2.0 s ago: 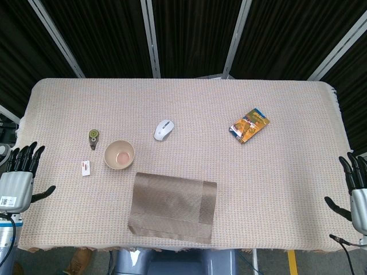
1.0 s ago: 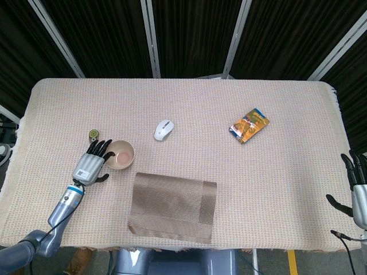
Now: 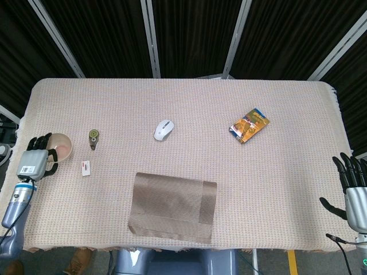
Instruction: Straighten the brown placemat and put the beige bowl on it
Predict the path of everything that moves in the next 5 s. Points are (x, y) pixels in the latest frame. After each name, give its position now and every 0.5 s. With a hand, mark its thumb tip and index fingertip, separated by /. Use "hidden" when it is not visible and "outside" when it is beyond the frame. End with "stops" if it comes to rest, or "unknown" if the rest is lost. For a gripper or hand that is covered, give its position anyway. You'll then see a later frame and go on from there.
beige bowl: (57, 148) (60, 153) stops
left robot hand: (57, 164)/(56, 160) (72, 170)/(71, 144) (100, 189)/(105, 164) (129, 223)/(139, 206) (128, 228)/(139, 215) (129, 225)/(138, 214) (132, 222)/(139, 216) (133, 219)/(137, 216) (132, 215)/(136, 213) (132, 214)/(135, 212) (142, 188)/(144, 186)

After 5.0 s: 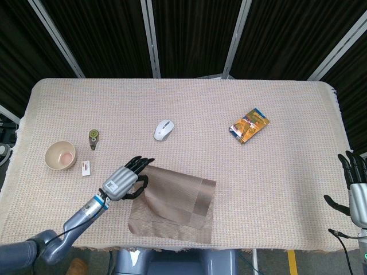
brown placemat: (173, 205) (173, 195) (175, 185) (175, 182) (175, 182) (175, 182) (175, 182) (175, 182) (177, 183) (181, 187) (183, 191)
left robot hand: (142, 188)/(144, 186) (144, 140)/(146, 138) (125, 132)/(123, 112) (85, 146)/(75, 110) (48, 172)/(32, 131) (47, 179)/(33, 137) (45, 178)/(30, 136) (45, 178)/(30, 136) (46, 178)/(31, 137) stops
right robot hand: (325, 196)/(338, 155) (330, 191)/(346, 151) (331, 191)/(348, 150) (315, 200)/(322, 159) (278, 222)/(261, 187) (243, 233)/(214, 214) (205, 234)/(187, 225) (196, 235)/(179, 227) (192, 232)/(180, 226) (189, 226)/(187, 224) (199, 222)/(197, 219)

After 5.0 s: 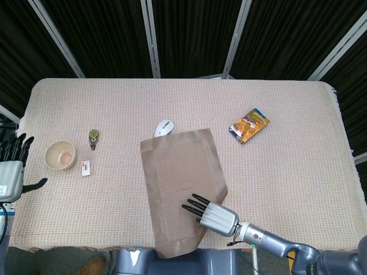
brown placemat: (183, 191) (197, 182) (201, 168) (210, 167) stops
left robot hand: (47, 179)/(33, 137) (48, 179)/(35, 137) (48, 179)/(36, 138) (50, 180)/(40, 139) (71, 183)/(70, 143) (119, 180)/(130, 156) (142, 173)/(153, 156) (144, 175)/(154, 160) (149, 172)/(157, 163) (149, 172)/(157, 164) (152, 171)/(154, 168)
right robot hand: (199, 222)/(197, 219) (227, 196)/(225, 192) (233, 176)/(225, 169) (255, 160)/(235, 141) (292, 183)/(296, 144) (294, 197)/(298, 158) (296, 194)/(302, 155) (297, 193)/(304, 154) (298, 192)/(307, 153) stops

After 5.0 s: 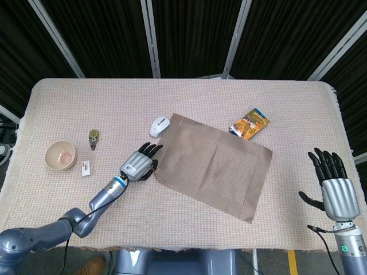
brown placemat: (209, 168) (208, 168) (201, 180) (191, 192) (191, 197) (189, 199) stops
white computer mouse: (159, 127) (159, 127) (156, 131) (149, 139) stops
left robot hand: (152, 171)/(154, 168) (151, 171)/(153, 169) (143, 192)/(146, 190) (134, 214)/(137, 212) (136, 226)/(140, 223) (136, 230)/(139, 227) (128, 223)/(134, 210) (112, 203)/(125, 164) (65, 185)/(68, 147) (61, 182)/(64, 152) (62, 174)/(64, 162)
right robot hand: (299, 192)/(309, 152) (299, 192)/(309, 153) (297, 195)/(306, 155) (296, 196)/(305, 156) (296, 196)/(305, 156) (296, 196)/(305, 156) (296, 196)/(305, 157) stops

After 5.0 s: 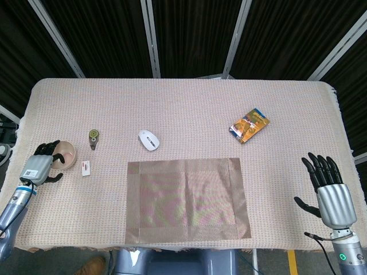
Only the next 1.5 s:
beige bowl: (61, 155) (64, 154) (106, 153) (165, 190)
left robot hand: (62, 174)/(64, 162) (61, 168)/(61, 164) (96, 166)/(97, 161) (150, 199)/(153, 197)
right robot hand: (295, 198)/(302, 158) (295, 197)/(303, 158) (296, 197)/(306, 157) (301, 195)/(311, 156)

